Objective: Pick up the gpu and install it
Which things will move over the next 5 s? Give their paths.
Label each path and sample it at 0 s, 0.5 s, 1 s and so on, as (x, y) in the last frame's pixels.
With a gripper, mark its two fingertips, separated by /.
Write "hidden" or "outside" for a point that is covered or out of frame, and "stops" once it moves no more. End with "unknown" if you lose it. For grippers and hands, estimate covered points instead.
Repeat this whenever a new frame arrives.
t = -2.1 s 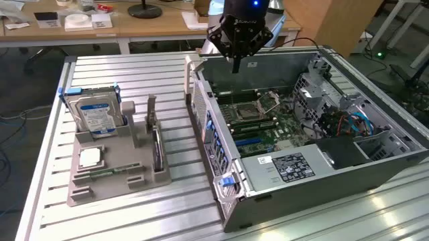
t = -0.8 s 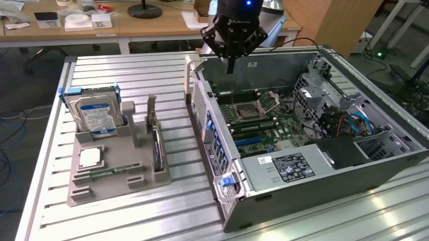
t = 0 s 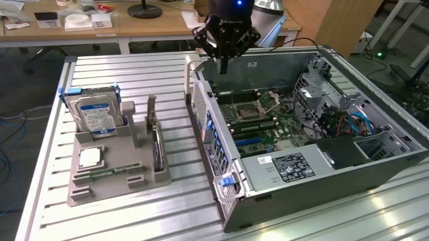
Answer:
gripper: (222, 72)/(221, 72) (217, 73)/(216, 73) (210, 73)/(210, 73) (204, 74)/(204, 74) (197, 74)/(197, 74) (190, 75)/(190, 75) (182, 76)/(182, 76) (175, 76)/(175, 76) (167, 77)/(167, 77) (163, 77)/(162, 77) (156, 78)/(156, 78)

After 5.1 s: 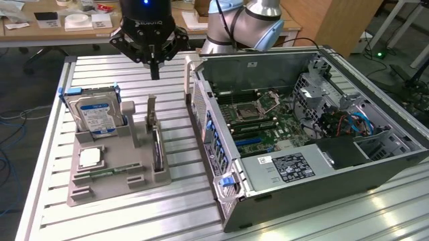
gripper: (155, 78)/(155, 78) (151, 79)/(151, 79) (147, 79)/(146, 80) (144, 80)/(144, 80) (144, 80)/(144, 80) (144, 80)/(144, 80) (144, 80)/(144, 80) (149, 79)/(139, 80) (154, 78)/(134, 80) (158, 77)/(129, 80) (158, 80)/(128, 82)

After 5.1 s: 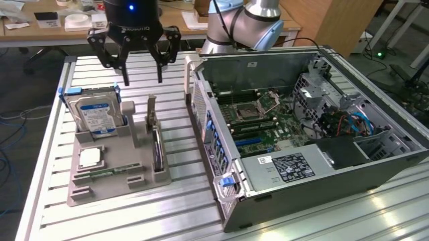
gripper: (158, 81)/(128, 83) (159, 87)/(129, 89) (160, 90)/(130, 93) (161, 94)/(132, 97) (162, 100)/(133, 103) (163, 104)/(134, 107) (164, 107)/(133, 110) (166, 109)/(132, 113) (166, 112)/(132, 116) (167, 115)/(133, 119) (167, 117)/(134, 122)

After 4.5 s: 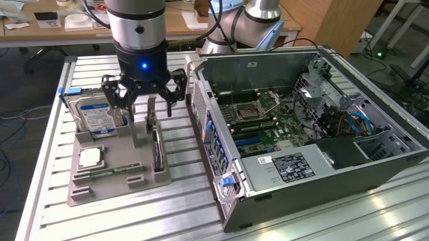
gripper: (167, 115)/(133, 119) (167, 117)/(134, 122) (167, 120)/(135, 125) (168, 123)/(135, 128) (168, 126)/(136, 130) (168, 129)/(137, 133) (168, 131)/(137, 136) (168, 134)/(138, 138) (168, 136)/(138, 141) (168, 139)/(139, 143) (168, 141)/(139, 146)

